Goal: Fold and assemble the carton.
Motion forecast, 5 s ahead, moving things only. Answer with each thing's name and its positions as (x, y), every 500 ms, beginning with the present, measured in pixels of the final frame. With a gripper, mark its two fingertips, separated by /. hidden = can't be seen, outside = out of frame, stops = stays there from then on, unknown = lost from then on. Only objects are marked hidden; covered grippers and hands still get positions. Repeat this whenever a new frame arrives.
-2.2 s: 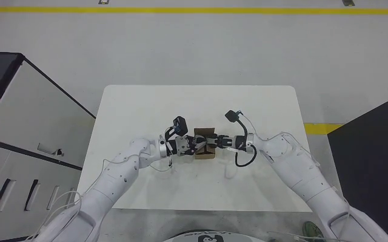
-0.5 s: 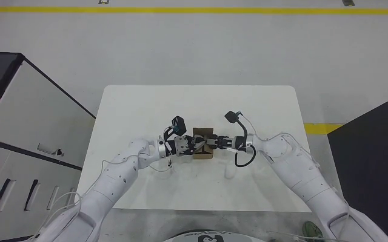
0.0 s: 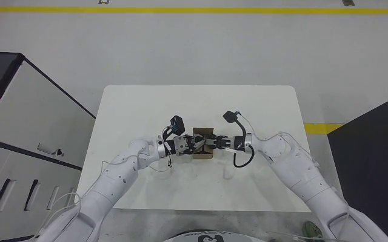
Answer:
robot's left gripper: (205, 141)/(205, 141) (205, 141)/(205, 141) (204, 141)/(204, 141) (204, 141)/(204, 141) (206, 133)/(211, 162) (202, 134)/(209, 168) (201, 132)/(209, 166) (200, 148)/(206, 173) (202, 162)/(202, 163) (202, 157)/(202, 157) (197, 149)/(197, 149)
robot's right gripper: (206, 142)/(206, 142) (204, 142)/(204, 142) (204, 141)/(204, 141) (211, 137)/(213, 137) (232, 131)/(227, 132) (235, 125)/(227, 128) (241, 118)/(231, 122) (238, 111)/(230, 117) (227, 109)/(222, 116) (211, 107)/(210, 115) (208, 119)/(208, 127)

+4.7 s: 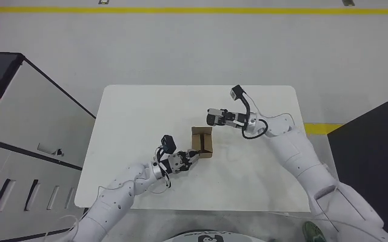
brown cardboard carton: (202, 143) (203, 145) (203, 147) (204, 148) (207, 149) (208, 148) stops
robot's left gripper: (200, 154)/(200, 154) (194, 146)/(194, 146) (188, 145)/(188, 145) (191, 148)/(191, 148) (197, 145)/(197, 145) (195, 145)/(195, 145) (198, 150)/(198, 150) (200, 146)/(200, 146) (195, 146)/(195, 146) stops
robot's right gripper: (208, 111)/(208, 119) (210, 123)/(209, 130) (215, 120)/(214, 126) (208, 123)/(209, 130) (210, 124)/(212, 132) (215, 124)/(217, 130) (217, 126)/(219, 134) (218, 127)/(220, 134) (217, 127)/(220, 133) (216, 128)/(222, 133) (216, 128)/(225, 134)

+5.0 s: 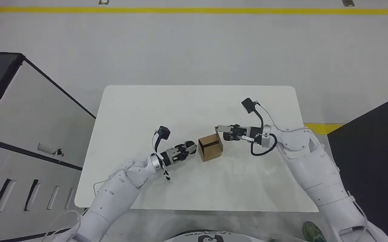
robot's right gripper: (216, 128)/(225, 134) (217, 130)/(226, 136) (216, 132)/(226, 136) (215, 134)/(226, 136) (216, 136)/(229, 136) (219, 131)/(233, 132) (219, 132)/(230, 133) (217, 135)/(225, 135) (214, 137)/(222, 135) (216, 137)/(219, 136) (216, 139)/(217, 138)

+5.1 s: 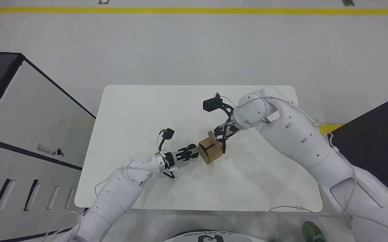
brown cardboard carton: (210, 148) (211, 147) (213, 147) (213, 147) (213, 146) (214, 144) (215, 142) stops
robot's right gripper: (216, 139)/(217, 138) (213, 139)/(215, 138) (212, 141)/(215, 139) (212, 141)/(214, 140) (211, 141)/(212, 141) (209, 142)/(211, 140) (209, 139)/(210, 139) (205, 142)/(218, 134) (210, 140)/(219, 134) (213, 138)/(216, 137) (213, 140)/(215, 139)

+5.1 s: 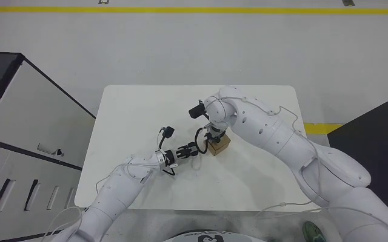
robot's left gripper: (199, 147)/(199, 147) (199, 148)/(199, 148) (199, 148)/(199, 148) (198, 147)/(199, 147) (198, 146)/(199, 146) (199, 146)/(199, 146) (199, 146)/(199, 146) (200, 147)/(200, 147) (200, 147)/(200, 147) (202, 147)/(202, 147) (206, 145)/(207, 145)
robot's right gripper: (213, 140)/(214, 140) (212, 141)/(214, 140) (207, 144)/(216, 139) (206, 143)/(215, 138) (208, 141)/(209, 140) (209, 144)/(209, 143) (208, 142)/(208, 142) (207, 138)/(207, 138) (208, 141)/(208, 141) (205, 133)/(205, 133) (210, 122)/(224, 126)

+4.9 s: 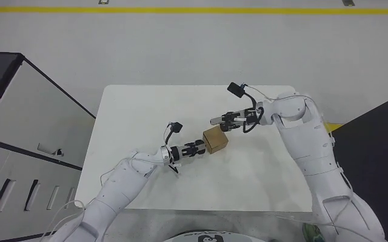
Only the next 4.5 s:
robot's left gripper: (206, 146)/(206, 146) (198, 142)/(209, 147) (195, 136)/(209, 151) (193, 130)/(208, 151) (195, 131)/(211, 155) (195, 127)/(213, 153) (197, 128)/(213, 154) (201, 129)/(217, 156) (206, 129)/(221, 156) (204, 128)/(220, 153)
robot's right gripper: (210, 123)/(222, 126) (213, 122)/(228, 128) (233, 117)/(235, 132) (238, 116)/(237, 132) (242, 113)/(238, 133) (248, 113)/(241, 133) (253, 114)/(243, 134) (253, 114)/(243, 135) (251, 116)/(242, 136) (250, 117)/(242, 137)

